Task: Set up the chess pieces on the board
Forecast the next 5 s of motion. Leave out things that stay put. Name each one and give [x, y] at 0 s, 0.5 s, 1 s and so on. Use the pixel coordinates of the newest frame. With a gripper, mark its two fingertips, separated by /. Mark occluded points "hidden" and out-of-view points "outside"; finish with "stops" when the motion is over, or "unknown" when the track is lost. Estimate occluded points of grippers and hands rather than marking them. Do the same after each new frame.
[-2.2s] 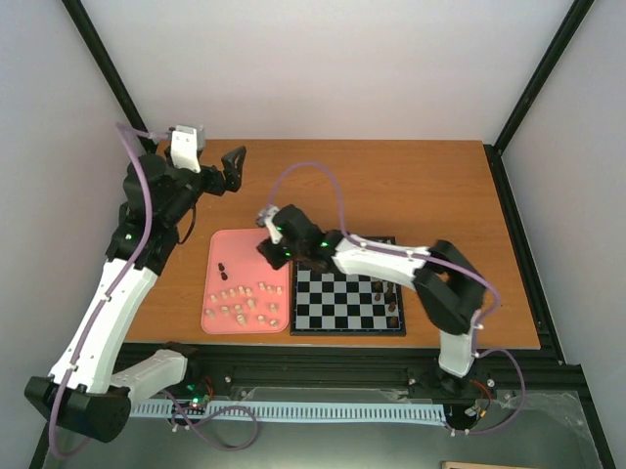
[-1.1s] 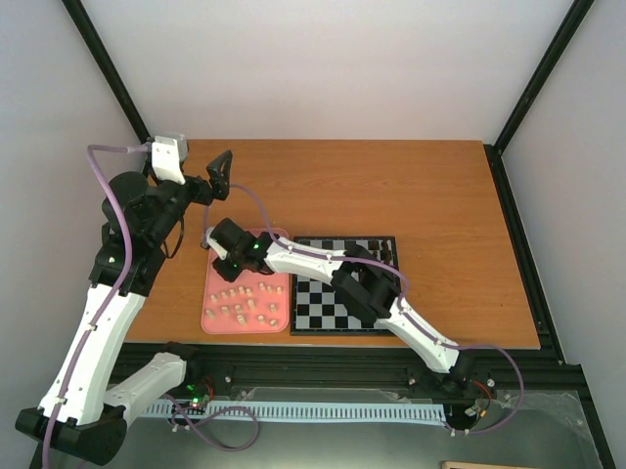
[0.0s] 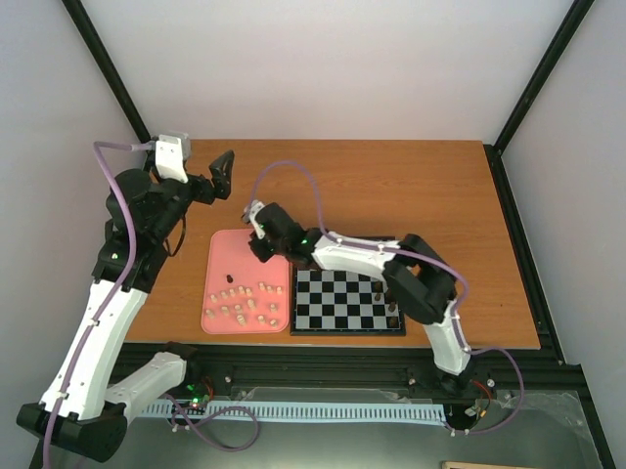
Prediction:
robot's left gripper: [189, 145]/[232, 153] [202, 146]/[243, 154] [214, 148]/[252, 157] stops
robot's right gripper: [252, 236]/[254, 233] [321, 262]/[325, 260] [361, 308]/[365, 307] [378, 308]/[382, 308] [373, 305]/[377, 305] [375, 309]/[379, 308] [378, 308]/[381, 307] stops

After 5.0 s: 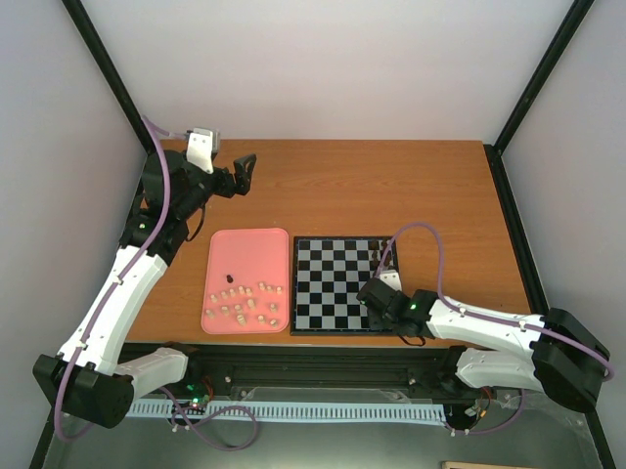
robot's left gripper: [218, 149]/[255, 157] [218, 149]/[255, 157] [217, 148]/[255, 157] [209, 146]/[248, 155] [199, 147]/[240, 157] [194, 149]/[236, 159] [194, 149]/[235, 158] [194, 149]/[236, 158] [194, 149]/[236, 158] [196, 149]/[237, 158] [202, 150]/[242, 159]
robot's right gripper: [378, 309]/[384, 308] [377, 307]/[384, 305] [360, 296]/[369, 294] [282, 276]/[293, 268] [222, 267]/[230, 257] [219, 277]/[226, 268] [225, 279]/[230, 272] [227, 276]/[229, 274] [239, 261]/[240, 259] [279, 239]/[281, 237] [354, 295]/[356, 293]

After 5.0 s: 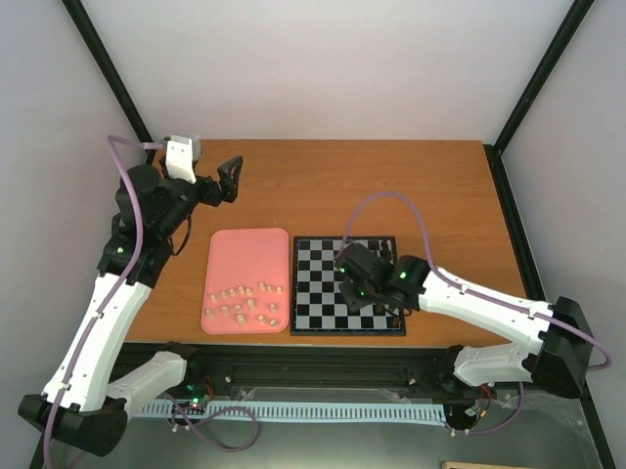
robot's right gripper: [349, 289]/[352, 287] [377, 319]/[379, 318] [376, 321]/[379, 320] [377, 316]/[380, 316] [377, 316]/[381, 315] [376, 317]/[384, 315] [386, 311]/[397, 309] [408, 314]/[421, 315] [405, 315]/[419, 314] [402, 316]/[415, 315] [399, 317]/[412, 316]

